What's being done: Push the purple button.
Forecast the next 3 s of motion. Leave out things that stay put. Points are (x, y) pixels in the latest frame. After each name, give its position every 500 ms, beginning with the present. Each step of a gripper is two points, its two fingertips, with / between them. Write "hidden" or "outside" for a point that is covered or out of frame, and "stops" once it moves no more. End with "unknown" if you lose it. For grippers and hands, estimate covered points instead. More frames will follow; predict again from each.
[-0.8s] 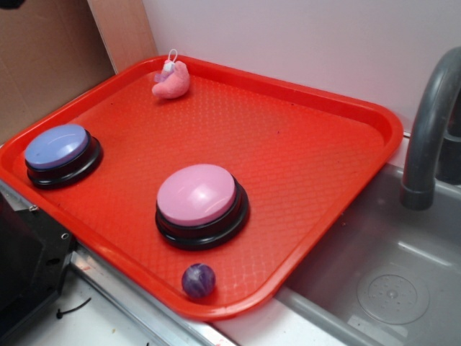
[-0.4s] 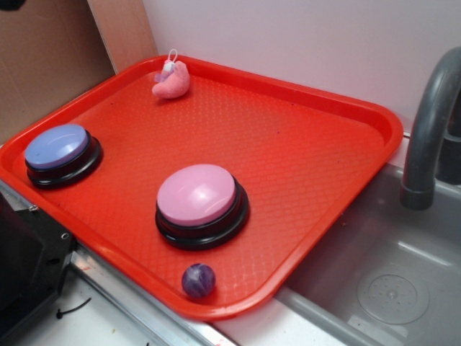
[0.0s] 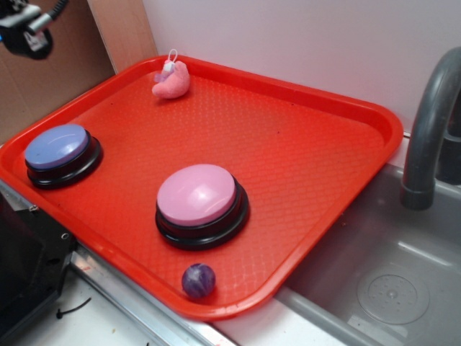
robot's right gripper: outside/(35, 56) (34, 106)/(78, 113) (44, 128)/(88, 137) (49, 133)/(93, 142) (46, 126)/(90, 134) (44, 96)/(89, 101) (33, 73)/(78, 79)

